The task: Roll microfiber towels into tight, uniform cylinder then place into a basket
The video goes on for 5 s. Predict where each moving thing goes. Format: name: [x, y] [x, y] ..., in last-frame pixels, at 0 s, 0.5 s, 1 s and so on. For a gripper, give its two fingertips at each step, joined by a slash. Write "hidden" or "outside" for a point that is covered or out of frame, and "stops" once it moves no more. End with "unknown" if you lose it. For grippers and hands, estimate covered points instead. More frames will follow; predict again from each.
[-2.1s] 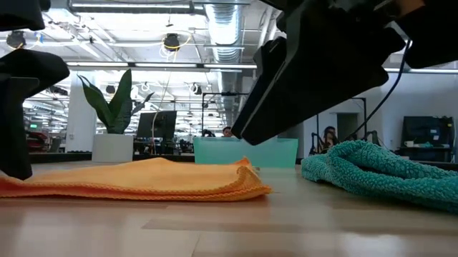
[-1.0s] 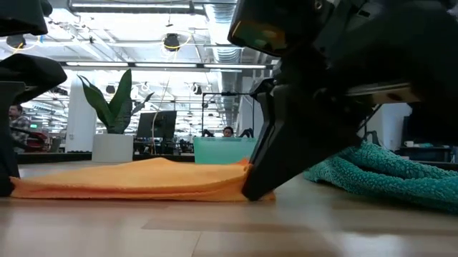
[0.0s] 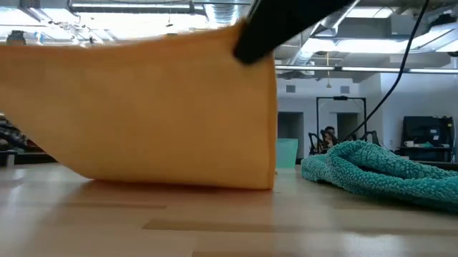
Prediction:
orange microfiber towel: [147, 125] [166, 137] [178, 150] [182, 158] [182, 161] [186, 165] stops
robot's left gripper: outside [73, 53]/[73, 53] [123, 96]/[123, 96] [133, 124]/[133, 124] [131, 132]/[131, 132] [134, 130]/[132, 140] [126, 104]/[124, 116] [148, 114]/[146, 126] [144, 141]/[143, 154] [144, 145]/[144, 158] [142, 147]/[142, 159]
robot's right gripper: [248, 50]/[247, 51] [265, 79]/[265, 79] [263, 133]/[264, 132] [260, 137]/[260, 137] [260, 140]/[260, 140] [260, 141]/[260, 141] [261, 150]/[261, 149] [262, 155]/[264, 152] [261, 155]/[263, 152] [276, 128]/[280, 123] [316, 100]/[319, 96]

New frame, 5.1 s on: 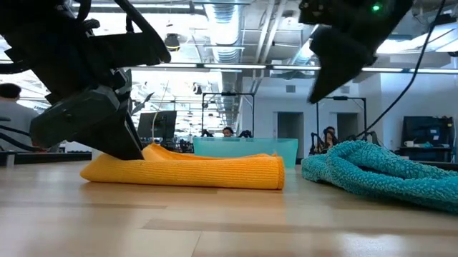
orange microfiber towel: [186, 168] [182, 168] [181, 168] [181, 169] [179, 170] [169, 170] stops
robot's left gripper: [140, 149]/[141, 161] [134, 157]/[134, 168] [127, 160]/[128, 171] [139, 120]/[142, 131] [144, 143]/[145, 154] [130, 156]/[132, 167] [135, 84]/[137, 87] [128, 100]/[128, 97] [142, 101]/[142, 97] [147, 140]/[148, 139] [141, 160]/[142, 160]
robot's right gripper: [309, 103]/[313, 101] [245, 126]/[249, 128] [247, 166]/[252, 166] stops

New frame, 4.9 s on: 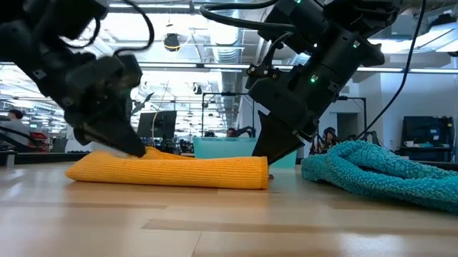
robot's left gripper: [144, 156]/[144, 156] [138, 166]/[139, 165] [135, 168]/[136, 167] [144, 133]/[144, 132] [108, 33]/[107, 31] outside [123, 6]/[123, 6] [139, 38]/[134, 38] [112, 63]/[87, 56] [100, 133]/[73, 142] [109, 152]/[87, 166]
robot's right gripper: [248, 167]/[253, 167] [248, 166]/[253, 167] [247, 164]/[252, 164] [248, 125]/[252, 127] [276, 29]/[275, 35] outside [267, 12]/[269, 11] [255, 19]/[258, 19] [252, 9]/[251, 24] [250, 54]/[247, 59] [252, 57]/[247, 62]

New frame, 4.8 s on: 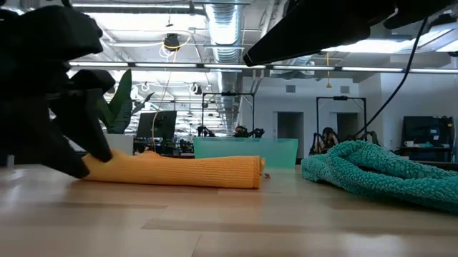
orange microfiber towel: [165, 169] [165, 169] [165, 169] [163, 169] [162, 169] [162, 170] [162, 171] [162, 171] [162, 171] [162, 171] [153, 165]
robot's left gripper: [110, 158]/[89, 173] [124, 127]/[107, 142] [109, 167]/[88, 177] [115, 156]/[100, 166] [97, 157]/[77, 170] [102, 153]/[84, 166] [93, 160]/[72, 174] [106, 160]/[88, 173] [107, 167]/[88, 180] [101, 174]/[93, 180] [80, 182]/[79, 183]
robot's right gripper: [253, 53]/[247, 59] [240, 67]/[238, 71] [249, 62]/[243, 70] [260, 85]/[251, 89] [220, 148]/[220, 132] [229, 172]/[230, 156] [232, 195]/[232, 177] [233, 200]/[233, 181] [236, 202]/[235, 185] [237, 202]/[236, 187] [233, 190]/[233, 188]

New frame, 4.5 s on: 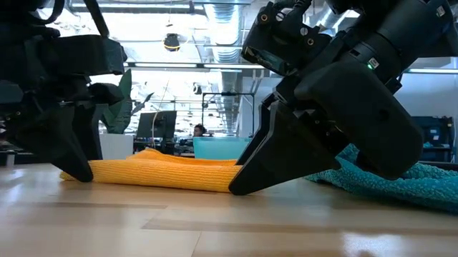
orange microfiber towel: [162, 171] [153, 165] [145, 160] [151, 159] [158, 159] [160, 160] [161, 161] [162, 162] [163, 163] [165, 163] [168, 164]
robot's left gripper: [101, 174]/[93, 180] [80, 182]/[79, 183] [54, 165]/[53, 165] [74, 159]/[73, 159] [85, 156]/[85, 156] [92, 155]/[92, 154] [94, 155]/[93, 154] [93, 150]/[85, 149] [107, 112]/[90, 107] [130, 149]/[122, 152] [132, 151]/[127, 156]
robot's right gripper: [237, 202]/[236, 187] [233, 190]/[233, 188] [230, 164]/[230, 164] [244, 153]/[244, 153] [245, 155]/[246, 155] [241, 167]/[242, 167] [242, 170]/[243, 170] stops

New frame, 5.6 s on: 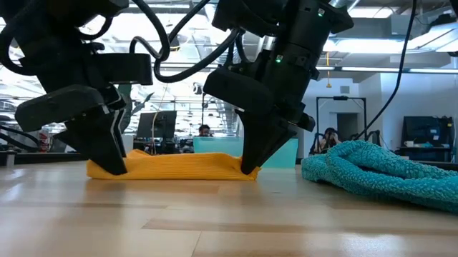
robot's left gripper: [122, 172]/[119, 177] [125, 128]/[120, 131] [128, 155]/[122, 159] [126, 174]/[124, 178] [121, 179]/[119, 182] [121, 180]/[120, 182] [121, 180]/[120, 182] [121, 180]/[120, 182] [121, 179]/[119, 183] [122, 174]/[118, 178] [117, 141]/[110, 147]
robot's right gripper: [245, 171]/[245, 171] [245, 171]/[246, 171] [245, 172]/[246, 172] [245, 172]/[246, 172] [242, 172]/[249, 171] [248, 107]/[253, 107] [235, 119]/[232, 110] [223, 167]/[220, 144] [234, 181]/[235, 164] [234, 179]/[234, 178] [235, 180]/[235, 180]

